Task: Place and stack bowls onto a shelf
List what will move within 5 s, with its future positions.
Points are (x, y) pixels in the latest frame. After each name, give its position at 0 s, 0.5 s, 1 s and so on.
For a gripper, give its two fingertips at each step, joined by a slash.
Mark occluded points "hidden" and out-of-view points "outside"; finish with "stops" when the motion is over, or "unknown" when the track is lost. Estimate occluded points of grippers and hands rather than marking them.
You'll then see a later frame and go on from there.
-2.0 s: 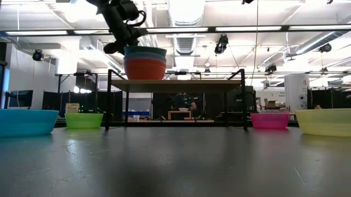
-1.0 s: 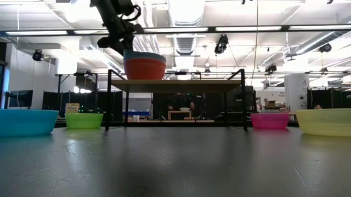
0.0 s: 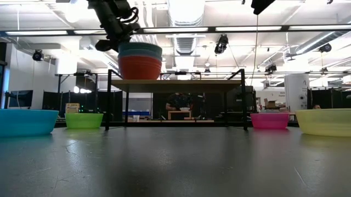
white bowl: hidden hidden hidden hidden hidden hidden hidden hidden (0, 44) (50, 21) (131, 15)
left gripper: (122, 54)/(125, 53) (120, 54)/(129, 52) (114, 39)/(121, 35) (84, 30)/(89, 23) (31, 11)/(35, 8) outside outside outside outside outside (125, 8)/(128, 7)
right gripper: (254, 14)/(257, 15) (255, 14)/(258, 15) (257, 18)/(260, 20) (259, 24)/(263, 26) (263, 36)/(266, 38) (265, 46)/(268, 48) (271, 55)/(274, 57) (273, 58)/(276, 60) stops

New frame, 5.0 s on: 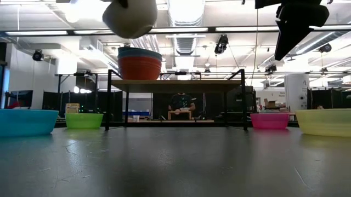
white bowl: (131, 15) (141, 33) (139, 43) (139, 47) (139, 50) stops
left gripper: (125, 8)/(128, 7) (140, 31)/(141, 27) (138, 42)/(139, 39) (136, 45)/(137, 42) (134, 46)/(136, 43) (133, 47)/(134, 44) (132, 47)/(134, 43) (132, 45)/(134, 42) (132, 36)/(135, 33) (142, 23)/(146, 19) (154, 10)/(157, 8)
right gripper: (275, 59)/(279, 61) (276, 59)/(280, 61) (277, 60)/(281, 62) (277, 60)/(281, 62) (277, 60)/(281, 62) (277, 60)/(281, 62) (277, 60)/(281, 62) (277, 60)/(281, 62) (282, 60)/(286, 62) (311, 69)/(313, 72) (349, 104)/(350, 107)

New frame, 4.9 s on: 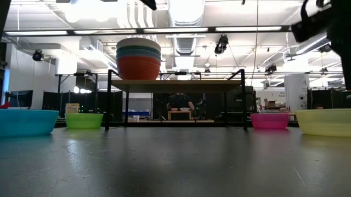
yellow plastic bowl: (333, 122) (333, 122) (341, 121) (308, 94) (244, 48) (217, 50) (208, 65) (206, 73) stops
left gripper: (154, 10)/(156, 8) (155, 6)/(157, 5) (155, 5)/(158, 4) (151, 7)/(154, 5) (146, 10)/(149, 8) (143, 10)/(146, 9) (141, 11)/(144, 9) (139, 12)/(142, 10) (138, 12)/(141, 10) (138, 12)/(141, 10) (133, 14)/(135, 12)
right gripper: (349, 101)/(350, 104) (350, 114)/(350, 118) (350, 117)/(350, 122) (312, 90)/(313, 93) (247, 45)/(250, 48) (219, 50)/(221, 52) (208, 65)/(209, 67) (205, 73)/(207, 75) (205, 71)/(207, 73) (205, 71)/(207, 73) (212, 59)/(215, 63)

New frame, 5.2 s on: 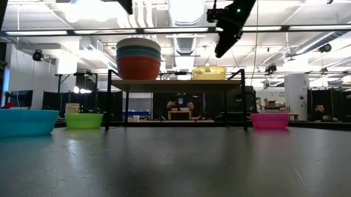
turquoise plastic bowl: (22, 123) (22, 123) (22, 123) (22, 115) (22, 119) (23, 121) (24, 119) (24, 117) (64, 97) (105, 78) (145, 59)
left gripper: (130, 15)/(133, 13) (77, 44)/(80, 40) (34, 91)/(41, 87) (20, 117)/(27, 113) (22, 114)/(27, 112) (20, 116)/(25, 113) (16, 122)/(21, 118) (12, 129)/(16, 123) (47, 106)/(53, 101) (83, 84)/(89, 78) (119, 62)/(125, 56)
right gripper: (215, 53)/(218, 58) (226, 46)/(230, 50) (235, 42)/(239, 45) (239, 41)/(242, 44) (239, 41)/(242, 44) (239, 41)/(242, 44) (239, 41)/(242, 44) (239, 41)/(242, 44) (240, 37)/(246, 38) (242, 33)/(250, 32) (243, 30)/(254, 25)

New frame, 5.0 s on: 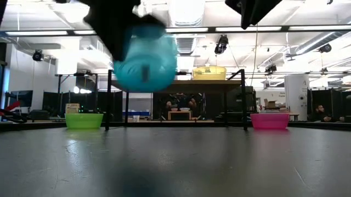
turquoise plastic bowl: (145, 59) (186, 29) (208, 11) (222, 2) (228, 0) (241, 29) (228, 43) (212, 49) (208, 60) (210, 65) (210, 70)
left gripper: (119, 62)/(125, 56) (161, 35)/(166, 29) (184, 18)/(188, 12) (197, 7)/(202, 3) outside outside (190, 27)/(198, 22) (173, 13)/(180, 11) (163, 14)/(170, 12) (142, 22)/(149, 22) (110, 34)/(116, 33)
right gripper: (243, 30)/(254, 25) (222, 7)/(233, 4) outside outside outside (255, 11)/(261, 16) (233, 40)/(235, 43) (207, 45)/(208, 48) (202, 56)/(203, 59) (205, 54)/(207, 57) (211, 44)/(213, 47)

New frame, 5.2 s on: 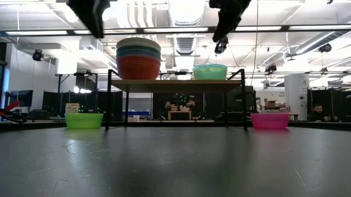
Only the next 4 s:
left gripper: (98, 39)/(103, 38) (77, 72)/(82, 67) (81, 92)/(84, 88) (78, 91)/(83, 90) (71, 98)/(80, 98) (63, 110)/(73, 111) (60, 116)/(68, 117) (64, 118)/(69, 118) (72, 119)/(75, 117)
right gripper: (213, 40)/(216, 43) (221, 44)/(223, 47) (225, 44)/(228, 47) (228, 45)/(230, 48) (231, 45)/(234, 47) (237, 39)/(240, 42) (242, 31)/(245, 34) (246, 28)/(249, 31) (248, 29)/(251, 32)

